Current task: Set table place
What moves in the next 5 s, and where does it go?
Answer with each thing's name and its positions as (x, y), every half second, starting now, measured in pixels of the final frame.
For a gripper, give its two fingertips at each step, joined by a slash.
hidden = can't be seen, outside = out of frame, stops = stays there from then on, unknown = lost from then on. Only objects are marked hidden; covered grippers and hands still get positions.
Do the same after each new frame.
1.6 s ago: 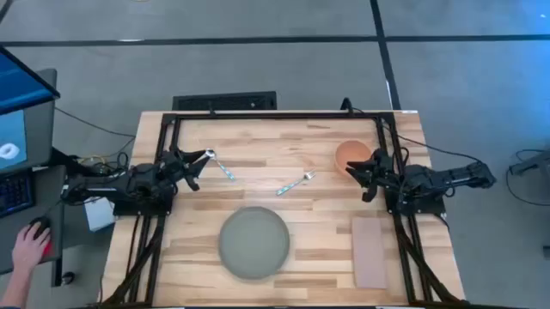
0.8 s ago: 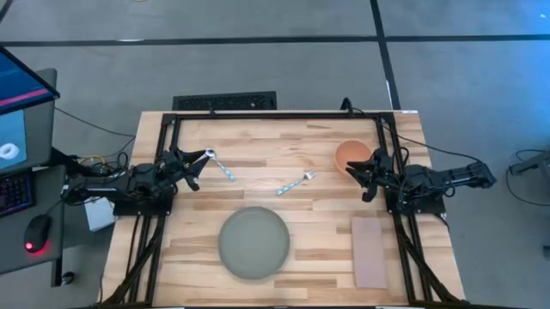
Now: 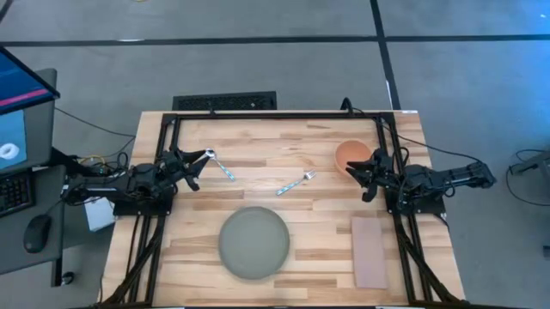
robot's left gripper: (207, 152)/(210, 158) (207, 152)/(210, 158) (207, 152)/(210, 158) (207, 153)/(210, 158) (209, 157)/(212, 165) (211, 162)/(212, 171) (229, 176)/(230, 185) (244, 181)/(247, 188) (249, 196)/(249, 205) (246, 204)/(247, 213) (242, 203)/(243, 211)

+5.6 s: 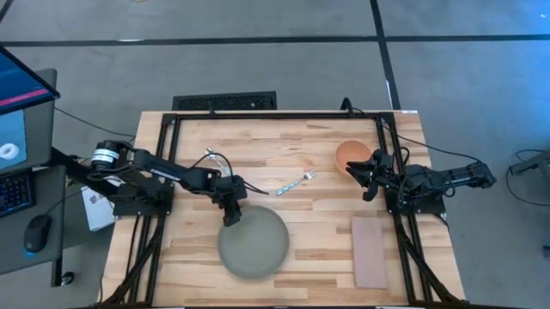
gray-green plate: (253, 242) (255, 246) (267, 245) (280, 244) (283, 246) (285, 248) stops
robot's left gripper: (240, 210)/(241, 215) (245, 216)/(245, 217) (265, 208)/(265, 208) (277, 211)/(277, 211) (276, 213)/(276, 213) (278, 213)/(278, 215) (276, 216)/(277, 217) (274, 212)/(276, 218) (268, 189)/(270, 197) (272, 159)/(274, 170) (248, 150)/(250, 159)
robot's right gripper: (346, 168)/(347, 163) (346, 168)/(347, 163) (346, 168)/(347, 163) (346, 168)/(347, 163) (346, 168)/(347, 163) (346, 168)/(347, 163) (346, 168)/(347, 163) (346, 168)/(347, 163) (348, 166)/(349, 161) (368, 146)/(369, 143) (395, 138)/(400, 139)

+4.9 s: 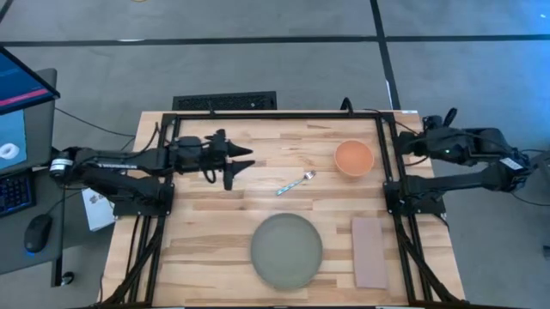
orange bowl: (354, 159) (354, 159) (354, 159) (354, 159) (354, 159) (354, 159) (354, 159) (354, 158) (346, 160) (327, 180) (306, 212)
robot's left gripper: (251, 151)/(253, 160) (246, 152)/(249, 160) (246, 152)/(249, 161) (245, 154)/(248, 162) (244, 155)/(247, 164) stops
robot's right gripper: (392, 138)/(397, 139) (398, 127)/(404, 127) (384, 137)/(396, 135) (372, 149)/(384, 150) (368, 153)/(380, 155) (366, 156)/(377, 157) (364, 158)/(376, 159) (368, 158)/(370, 158) (359, 157)/(360, 157) (338, 168)/(338, 167) (304, 199)/(305, 198)

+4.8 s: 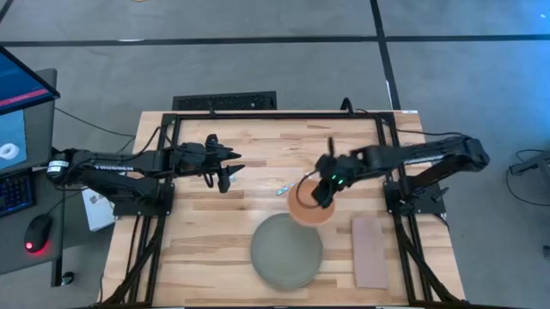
orange bowl: (311, 203) (298, 224) (285, 245) stops
robot's left gripper: (242, 156)/(245, 165) (240, 158)/(243, 167) (238, 160)/(242, 168) (238, 160)/(241, 169) (238, 160)/(241, 169) (238, 160)/(241, 169) (237, 161)/(241, 168) (237, 162)/(241, 168) stops
robot's right gripper: (317, 189)/(318, 189) (299, 215)/(300, 214) (294, 228)/(295, 228) (296, 230)/(298, 228) (296, 231)/(298, 228) (292, 224)/(298, 215) (299, 189)/(303, 179) (315, 160)/(320, 153) (332, 134)/(337, 130) (324, 148)/(328, 146) (319, 153)/(324, 150)

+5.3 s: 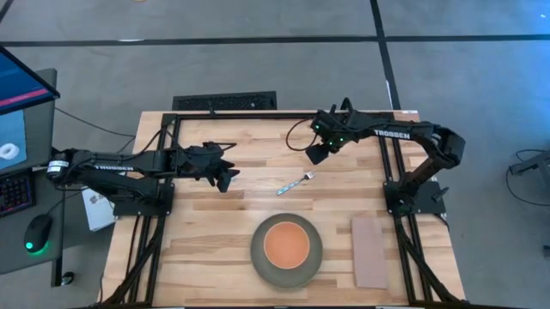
robot's right gripper: (317, 155)/(325, 150) (311, 157)/(320, 150) (313, 166)/(321, 161) (311, 173)/(319, 169) (311, 173)/(319, 169) (310, 176)/(318, 171) (310, 176)/(318, 172) (307, 177)/(314, 173) stops

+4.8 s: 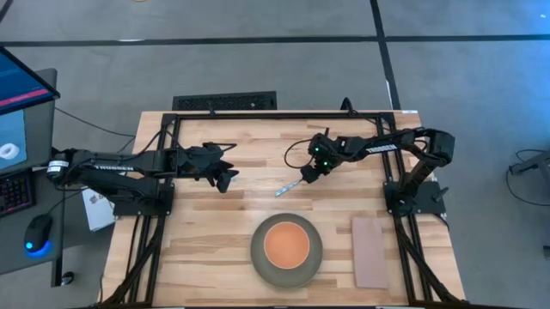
fork with blue handle: (295, 184) (295, 184) (294, 184) (290, 186) (284, 184) (288, 173) (306, 185) (327, 215) (344, 240) (339, 247) (336, 251)
robot's right gripper: (304, 179)/(312, 174) (304, 179)/(312, 174) (305, 179)/(312, 175) (307, 178)/(310, 176) (306, 176)/(306, 176) (304, 158)/(304, 158) (337, 158)/(337, 158) (359, 188)/(359, 188) (352, 215)/(352, 215) (341, 222)/(341, 222) (334, 226)/(334, 226)

